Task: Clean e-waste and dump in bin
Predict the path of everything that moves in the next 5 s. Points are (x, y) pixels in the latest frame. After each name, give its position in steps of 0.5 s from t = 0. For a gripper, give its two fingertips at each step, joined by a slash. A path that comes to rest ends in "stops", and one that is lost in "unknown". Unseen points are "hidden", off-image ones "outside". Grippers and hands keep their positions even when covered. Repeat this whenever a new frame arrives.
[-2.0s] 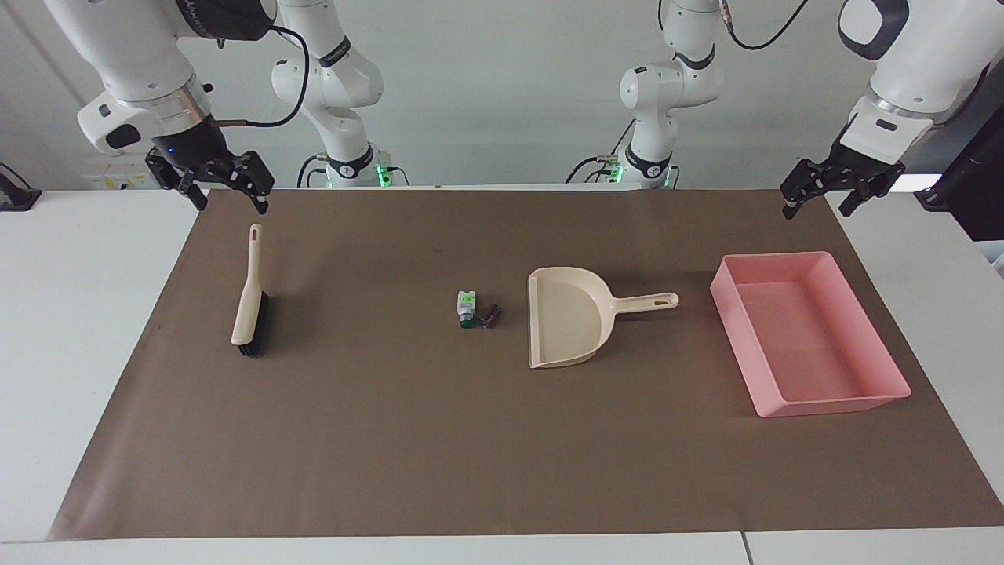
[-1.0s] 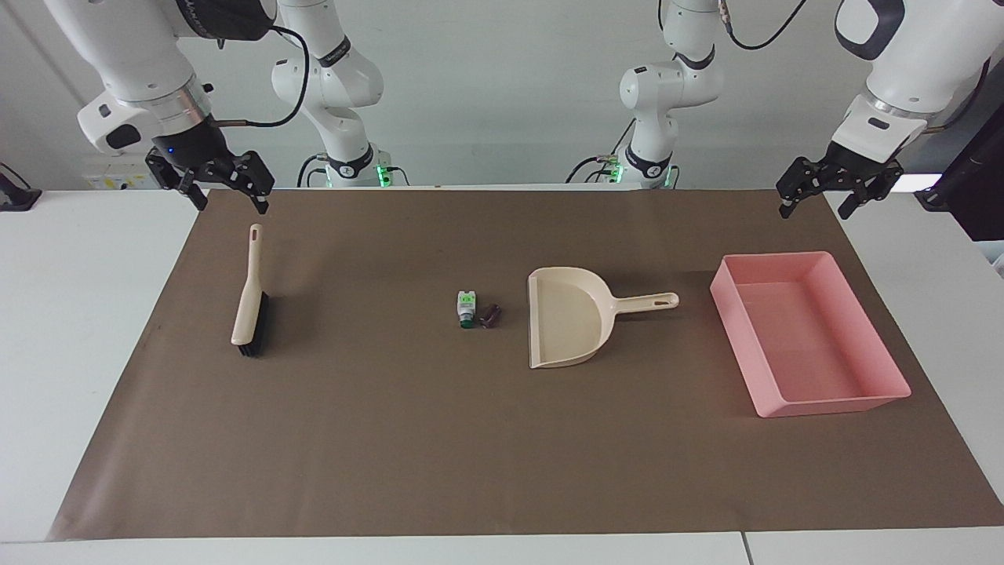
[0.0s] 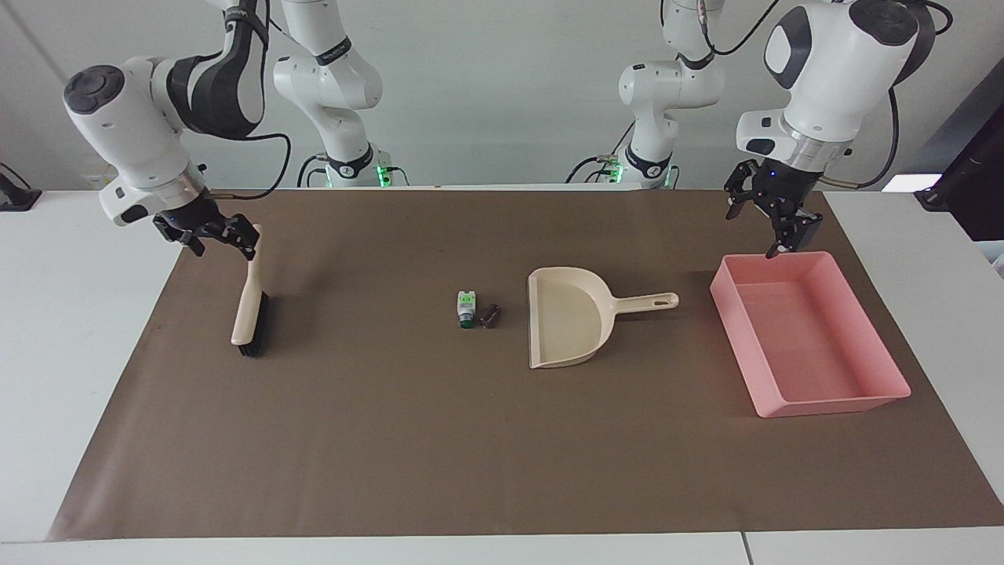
beige hand brush: (249, 301) (249, 301) (249, 301) (249, 301) (260, 304) (306, 309) (390, 305) (445, 297) (493, 287) (531, 279) (497, 274)
green and grey push-button switch: (466, 308) (466, 308) (466, 308) (466, 308) (466, 308) (466, 308) (466, 308) (474, 305) (524, 288) (557, 287) (562, 293)
dark cylindrical capacitor: (489, 315) (489, 315) (489, 315) (489, 315) (489, 315) (489, 315) (489, 315) (495, 318) (529, 331) (551, 343) (555, 346)
robot's left gripper: (736, 218)/(774, 253) (689, 234)/(712, 272) (640, 262)/(658, 296) (624, 283)/(640, 315) (615, 291)/(630, 321) (620, 305)/(626, 317) (621, 295)/(626, 307) (615, 296)/(619, 308) (609, 296)/(613, 308) stops
robot's right gripper: (202, 253)/(249, 257) (218, 269)/(259, 272) (231, 266)/(271, 268) (242, 268)/(270, 269) (255, 268)/(266, 268) (299, 278)/(311, 277) (381, 271)/(393, 270) (428, 264)/(439, 262) (464, 259)/(474, 256) (513, 244)/(523, 239) (496, 235)/(508, 231)

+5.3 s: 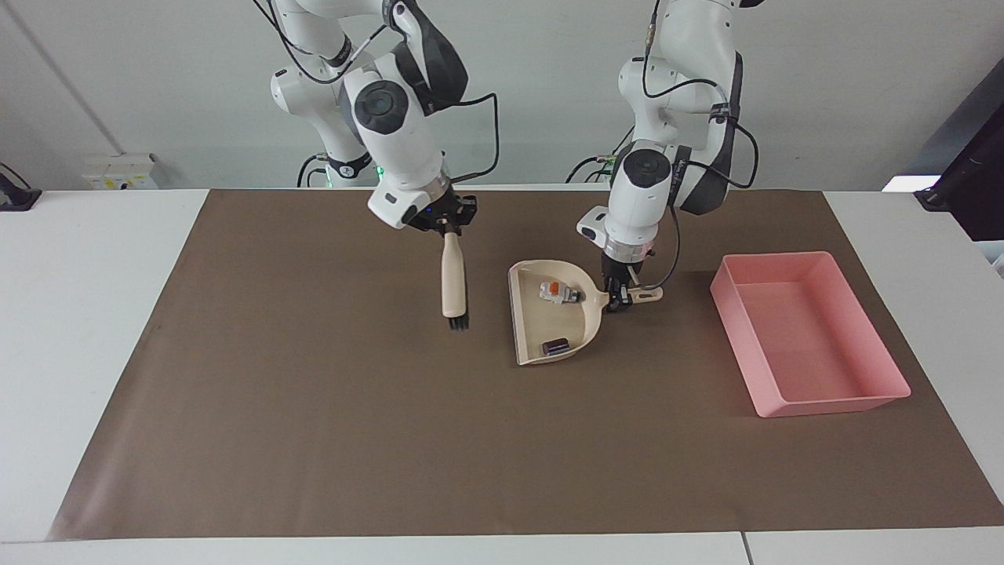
beige hand brush: (453, 272) (335, 300) (272, 311) (260, 311) (268, 304) stops
beige dustpan: (560, 309) (603, 302) (703, 295) (799, 293) (853, 293) (875, 293) (893, 287) (893, 264) (805, 260) (672, 269) (575, 289)
green and grey push-button switch: (560, 292) (602, 285) (697, 277) (789, 273) (847, 274) (847, 281) (835, 298) (806, 337) stops
dark cylindrical capacitor: (555, 345) (600, 342) (711, 336) (816, 333) (859, 327) (801, 306) (753, 289) hidden hidden hidden hidden
robot's left gripper: (608, 299)/(612, 312) (655, 293)/(659, 306) (768, 283)/(777, 296) (861, 273)/(873, 285) (923, 270)/(934, 283) (943, 265)/(951, 279) (964, 254)/(973, 268) (979, 216)/(990, 230) (873, 232)/(881, 247) (726, 249)/(729, 262) (614, 274)/(616, 286)
robot's right gripper: (446, 235)/(458, 233) (336, 262)/(349, 262) (258, 275)/(270, 275) (266, 276)/(277, 276) (266, 272)/(281, 272) (239, 275)/(282, 275) (199, 265)/(250, 267) (166, 192)/(220, 202) (176, 203)/(230, 211) (196, 207)/(252, 213) (188, 206)/(243, 213)

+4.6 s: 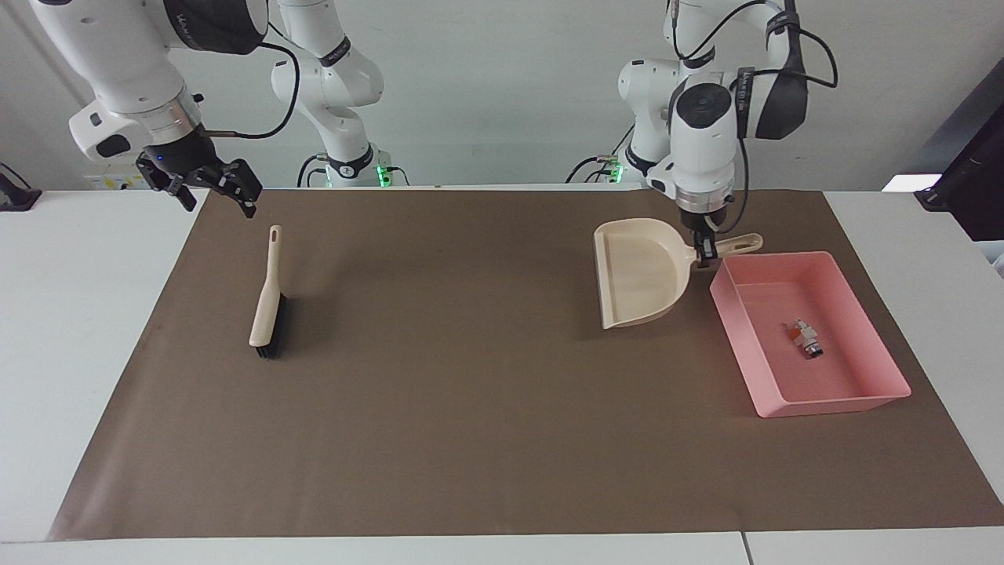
beige dustpan: (649, 270) (564, 292) (554, 293) stops
robot's left gripper: (700, 253)/(704, 266) (609, 279)/(611, 291) (599, 283)/(601, 294) (604, 264)/(616, 290) (656, 253)/(697, 267) (726, 259)/(775, 257) (777, 209)/(830, 205) (791, 184)/(846, 184) stops

